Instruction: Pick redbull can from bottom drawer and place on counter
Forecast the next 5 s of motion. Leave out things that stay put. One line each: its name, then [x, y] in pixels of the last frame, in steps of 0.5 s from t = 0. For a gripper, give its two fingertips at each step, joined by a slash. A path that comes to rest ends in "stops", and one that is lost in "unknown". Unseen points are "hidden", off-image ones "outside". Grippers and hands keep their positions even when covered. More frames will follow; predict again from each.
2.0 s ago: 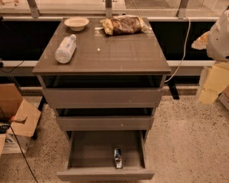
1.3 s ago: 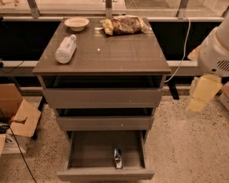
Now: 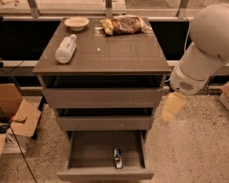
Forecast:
robot gripper with yellow fingers: [164, 123]/[175, 78] [146, 126]/[160, 90] [131, 131]/[149, 102] [128, 131]/[146, 105] [120, 133]/[141, 112] [114, 135]/[139, 118] [114, 136]/[142, 123] [113, 139]/[142, 129] [111, 142]/[142, 135] [110, 144]/[141, 140] [109, 145]/[138, 144]

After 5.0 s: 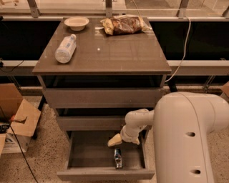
blue and silver Red Bull can: [118, 158] [118, 158] [118, 158] [118, 158] [118, 158] [118, 158] [118, 158] [118, 159] [120, 158] [128, 158] [136, 159]
robot gripper with yellow fingers: [109, 145]/[138, 144] [108, 146]/[138, 145] [107, 148]/[136, 148] [106, 149]/[134, 152] [105, 150]/[131, 156] [108, 154]/[128, 159] [111, 158]/[124, 161] [113, 159]/[123, 161] [115, 158]/[124, 160] [123, 159]/[131, 158] [131, 160]/[138, 156]

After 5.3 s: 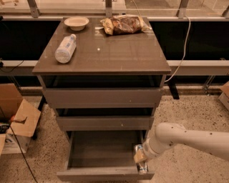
blue and silver Red Bull can: [141, 159] [148, 148] [154, 123] [155, 92] [155, 70] [151, 67] [142, 58] [137, 50] [133, 42] [134, 40] [134, 38]
robot gripper with yellow fingers: [136, 161]/[143, 154] [142, 151]/[149, 145] [147, 126]/[155, 120] [147, 98]/[155, 92] [146, 76]/[156, 71] [142, 72]/[153, 67] [133, 62]/[145, 59] [129, 54]/[141, 51] [125, 46]/[137, 43] [126, 44]/[139, 40] [127, 41]/[141, 38]

